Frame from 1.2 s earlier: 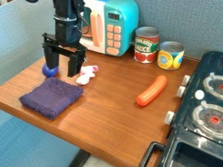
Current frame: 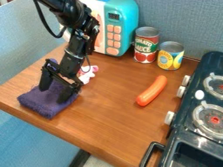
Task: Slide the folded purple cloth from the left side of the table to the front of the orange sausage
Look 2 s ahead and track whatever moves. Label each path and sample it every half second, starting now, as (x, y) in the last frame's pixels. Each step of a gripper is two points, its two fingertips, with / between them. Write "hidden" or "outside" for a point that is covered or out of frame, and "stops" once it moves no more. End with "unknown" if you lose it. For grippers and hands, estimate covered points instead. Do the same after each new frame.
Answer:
folded purple cloth: (49, 97) (59, 109) (84, 126) (111, 124) (113, 121)
black robot gripper: (43, 90)/(60, 103) (53, 107)/(70, 116) (77, 126)/(95, 134) (104, 125)/(124, 131) (102, 117)/(123, 124)

